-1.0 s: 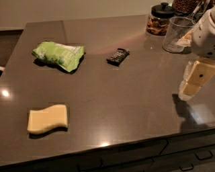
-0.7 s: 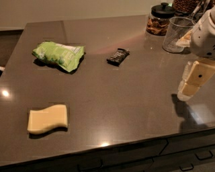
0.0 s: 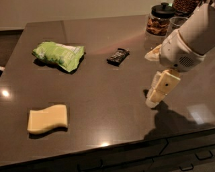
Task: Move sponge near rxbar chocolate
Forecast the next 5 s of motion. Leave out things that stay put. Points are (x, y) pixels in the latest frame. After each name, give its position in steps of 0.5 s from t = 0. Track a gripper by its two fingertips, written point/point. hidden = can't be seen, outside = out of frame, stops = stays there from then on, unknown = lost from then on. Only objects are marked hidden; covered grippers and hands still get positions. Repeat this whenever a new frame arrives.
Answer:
yellow sponge: (48, 119) (48, 119) (48, 119) (48, 119) (48, 119) (48, 119) (48, 119) (47, 120) (46, 120) (60, 104) (81, 86)
robot gripper: (150, 105)/(145, 57) (134, 110)/(130, 63) (124, 112)/(121, 64) (110, 118)/(107, 69) (95, 124)/(94, 74) (83, 131)/(81, 79) (74, 136)/(72, 84) (64, 130)/(63, 94) (54, 124)/(54, 104) (66, 106)/(67, 93) (86, 89)/(88, 78)

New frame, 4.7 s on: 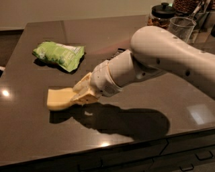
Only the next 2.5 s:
yellow sponge: (66, 99) (88, 80) (107, 67) (119, 58) (125, 56) (127, 59)
robot gripper: (71, 100)/(73, 90) (93, 83)/(96, 73) (110, 70)/(114, 61) (122, 61)/(125, 53) (128, 59)/(132, 52) (128, 63)/(136, 49)

